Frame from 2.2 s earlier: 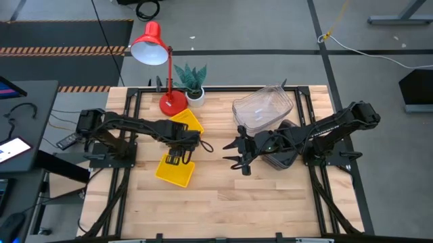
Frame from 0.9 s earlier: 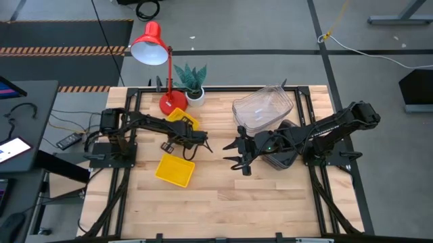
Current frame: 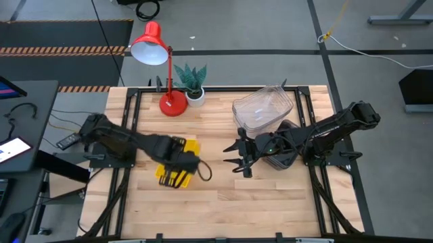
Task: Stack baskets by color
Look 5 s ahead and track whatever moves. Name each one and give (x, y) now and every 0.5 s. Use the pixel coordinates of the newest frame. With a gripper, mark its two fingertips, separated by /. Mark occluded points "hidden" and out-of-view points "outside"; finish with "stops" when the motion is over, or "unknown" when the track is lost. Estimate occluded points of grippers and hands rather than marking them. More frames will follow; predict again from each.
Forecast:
yellow plastic basket: (183, 153) (179, 168) (172, 168) stops
robot's left gripper: (178, 164)/(177, 164) (173, 179)/(173, 180) (169, 179)/(168, 180) (173, 168)/(173, 177) (184, 170)/(183, 177) (179, 160)/(179, 162) (168, 146)/(168, 147) (168, 143)/(168, 144) (160, 133)/(160, 133) (153, 126)/(153, 126) (159, 135)/(160, 135)
robot's right gripper: (223, 160)/(222, 151) (223, 161)/(223, 153) (223, 161)/(222, 153) (223, 161)/(222, 153) (224, 164)/(223, 155) (226, 157)/(225, 148) (245, 145)/(244, 137) (262, 141)/(261, 134) (269, 137)/(268, 131) (278, 134)/(277, 128) (274, 138)/(273, 133)

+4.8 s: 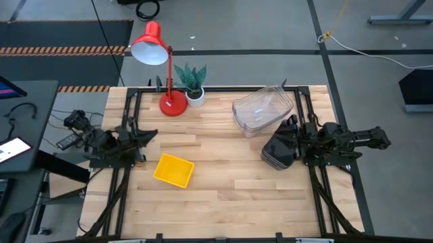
robot's left gripper: (157, 131)/(157, 131) (160, 135)/(160, 136) (162, 129)/(162, 129) (165, 132)/(165, 132) (165, 124)/(165, 124) (165, 129)/(165, 129) stops
robot's right gripper: (275, 136)/(275, 131) (274, 138)/(274, 133) (273, 128)/(273, 125) (271, 126)/(271, 126) (273, 121)/(273, 121) (272, 124)/(272, 124) (270, 130)/(270, 129) stops

